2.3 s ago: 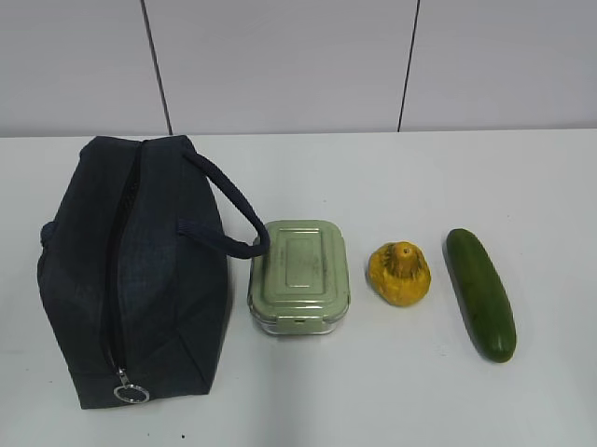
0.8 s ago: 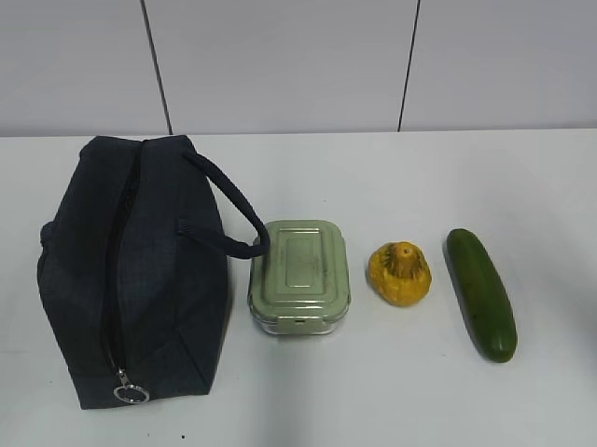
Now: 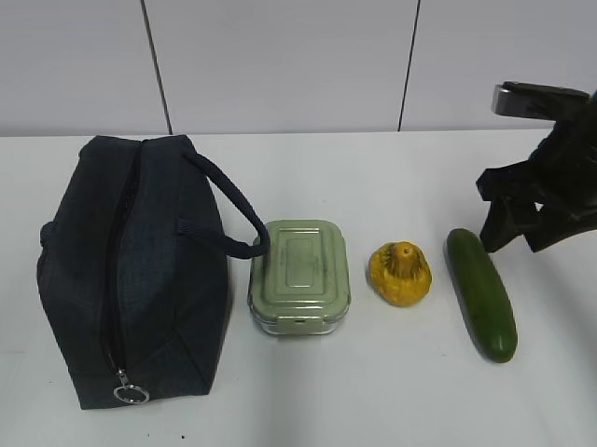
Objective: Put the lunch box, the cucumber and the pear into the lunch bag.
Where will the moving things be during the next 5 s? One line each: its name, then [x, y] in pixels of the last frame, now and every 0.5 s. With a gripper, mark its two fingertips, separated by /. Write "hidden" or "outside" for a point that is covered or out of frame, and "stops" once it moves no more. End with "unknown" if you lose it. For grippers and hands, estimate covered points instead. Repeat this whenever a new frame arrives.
dark blue lunch bag: [136, 271] [136, 271] [136, 271] [136, 271] [136, 271] [136, 271] [136, 271] [136, 271] [136, 268] [143, 265] [154, 261]
green cucumber: [481, 294] [482, 295] [483, 295] [483, 296] [487, 272] [491, 222] [486, 168] [425, 140] [346, 135] [226, 140] [151, 156]
robot's left gripper: outside outside outside outside outside outside outside outside [43, 303]/[65, 295] [65, 295]/[66, 295] [102, 259]/[102, 259]
robot's right gripper: [487, 246]/[527, 246] [458, 243]/[495, 240] [453, 267]/[495, 262] [453, 294]/[494, 288] [459, 276]/[492, 271] [451, 223]/[484, 219] [459, 149]/[495, 146] [393, 115]/[426, 122] [321, 130]/[356, 135] [197, 127]/[233, 140] [107, 99]/[140, 127]

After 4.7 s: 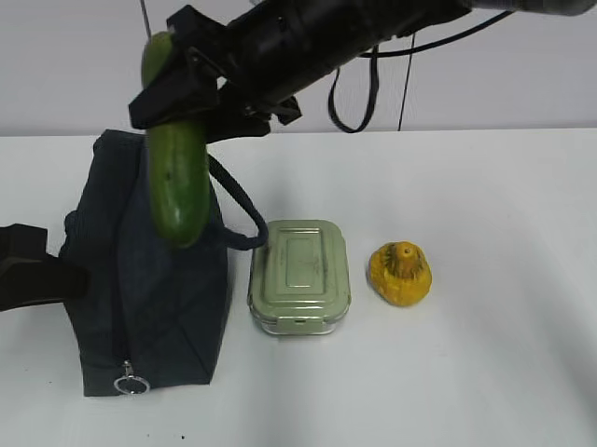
dark blue lunch bag: [147, 264] [158, 259] [160, 253] [159, 254] [158, 255] stops
green cucumber: [174, 141] [138, 164] [186, 212] hidden hidden hidden hidden hidden hidden hidden hidden
robot's left gripper: [82, 285]/[82, 285] [102, 258]/[102, 258] [102, 258]/[102, 258] [102, 258]/[102, 258] [101, 258]/[101, 258] stops
robot's right gripper: [142, 113]/[179, 132] [117, 136]/[147, 160] [160, 202]/[191, 211] [150, 191]/[190, 202] [223, 139]/[259, 134] [321, 84]/[355, 71] [389, 198]/[420, 179] [384, 256]/[418, 232] [384, 274]/[415, 249] [389, 266]/[409, 250] [391, 258]/[407, 245]

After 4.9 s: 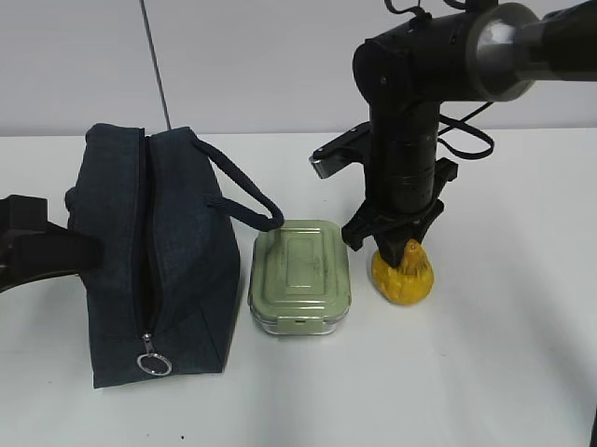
yellow pear: [402, 273] [383, 217] [328, 122] [185, 118] [155, 183] [179, 209] hidden hidden hidden hidden hidden
robot's right gripper: [392, 261]/[408, 249] [374, 210]/[391, 198] [328, 101]/[349, 94] [172, 65]/[197, 72] [168, 171]/[188, 174] [162, 181]/[189, 184] [162, 125]/[200, 133] [247, 68]/[285, 68] [390, 28]/[423, 37] [374, 156]/[396, 172] [359, 237]/[376, 254]

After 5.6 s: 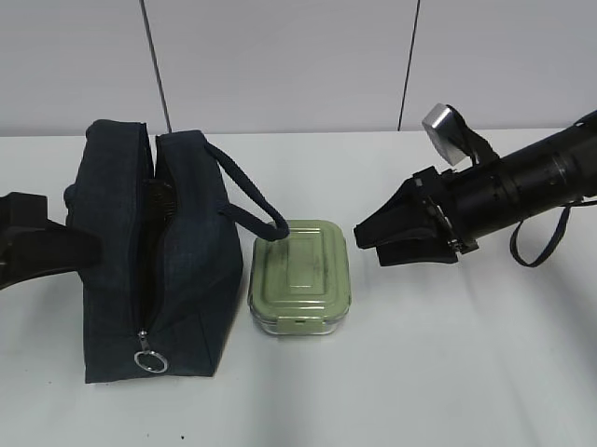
green-lidded lunch box: [299, 277] [299, 277] [299, 277] [299, 277] [297, 280] [295, 283] [302, 257] [311, 219] [321, 181] [319, 114] [307, 41]
robot's right gripper: [358, 239]/[377, 256] [326, 242]/[360, 258] [317, 268]/[349, 290] [310, 263]/[337, 284] [311, 269]/[330, 285] [311, 272]/[328, 286] [329, 269]/[344, 284] [345, 253]/[358, 269] [344, 195]/[357, 210] [341, 90]/[353, 108] [339, 30]/[351, 53]

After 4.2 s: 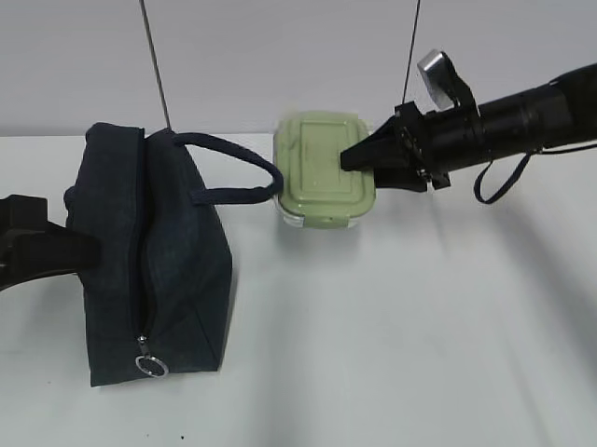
dark blue lunch bag: [150, 253] [151, 253] [152, 253] [152, 253] [153, 253] [162, 249] [168, 247] [164, 248] [161, 250] stops
green-lidded lunch box: [324, 169] [317, 88] [281, 50] [201, 76] [132, 107] [182, 191] [213, 220] [171, 236] [163, 252] stops
yellow pear: hidden hidden hidden hidden hidden [175, 268] [179, 269] hidden [202, 247] [193, 241] [192, 241]
robot's right gripper: [344, 164]/[356, 179] [340, 62]/[352, 81] [336, 31]/[347, 54] [228, 57]/[245, 80] [166, 87]/[188, 108] [206, 175]/[228, 184] [232, 203]/[256, 210] [168, 215]/[199, 219] [151, 190]/[196, 200] [198, 128]/[242, 129] [207, 159]/[248, 156]

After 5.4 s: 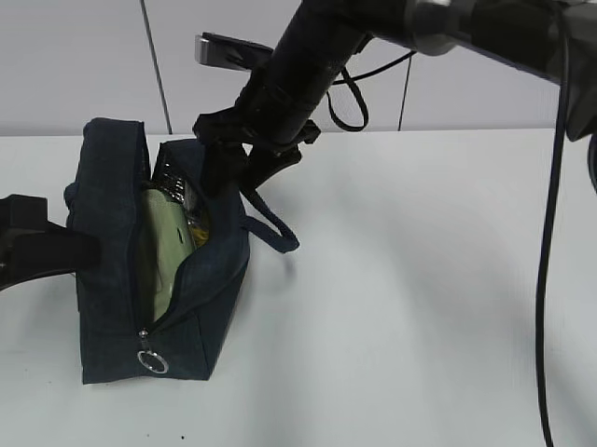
dark blue lunch bag: [157, 250] [159, 247] [234, 226] [260, 231] [285, 236] [299, 238] stops
green-lidded lunch box: [162, 255] [165, 253] [238, 237] [264, 245] [291, 252] [305, 256] stops
robot's left gripper: [97, 253]/[97, 253] [98, 247]/[98, 247] [173, 235]/[173, 235] [244, 250]/[244, 250] [251, 245]/[251, 245] [248, 245]/[251, 244] [247, 246]/[253, 243] [247, 247]/[253, 243] [250, 245]/[250, 245] stops
robot's right gripper: [209, 188]/[242, 185] [231, 188]/[231, 188] [292, 144]/[292, 144] [365, 166]/[366, 165] [363, 167]/[363, 166] [331, 181]/[366, 162] [327, 150]/[365, 132] [377, 21]/[426, 4] [480, 155]/[524, 129] [441, 324]/[483, 295] [380, 338]/[406, 328]

